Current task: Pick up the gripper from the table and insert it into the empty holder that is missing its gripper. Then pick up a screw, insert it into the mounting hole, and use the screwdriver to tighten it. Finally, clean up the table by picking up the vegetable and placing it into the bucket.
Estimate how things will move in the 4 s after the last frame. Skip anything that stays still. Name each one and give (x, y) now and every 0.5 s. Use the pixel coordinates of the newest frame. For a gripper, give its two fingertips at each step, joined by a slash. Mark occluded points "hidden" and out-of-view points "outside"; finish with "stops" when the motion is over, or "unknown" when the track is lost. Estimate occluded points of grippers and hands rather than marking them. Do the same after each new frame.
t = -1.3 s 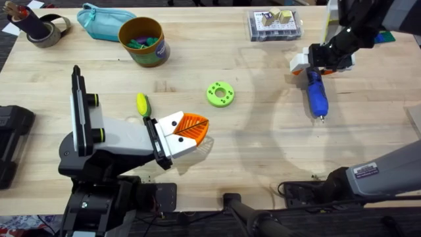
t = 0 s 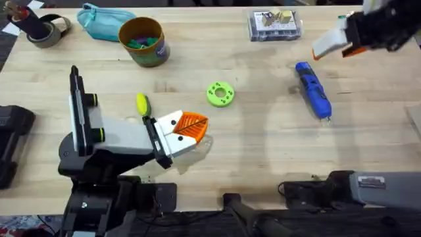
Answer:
blue electric screwdriver: (314, 91) (314, 91) (314, 91) (314, 91) (314, 91) (314, 91) (313, 92) (313, 93) (337, 46)
robot's right gripper: (315, 57)/(343, 55) (314, 63)/(342, 60) (307, 81)/(330, 76) (301, 84)/(323, 79) (298, 84)/(320, 78) (296, 85)/(317, 80) (304, 83)/(310, 81) (307, 83)/(307, 83) (332, 31)/(332, 31)

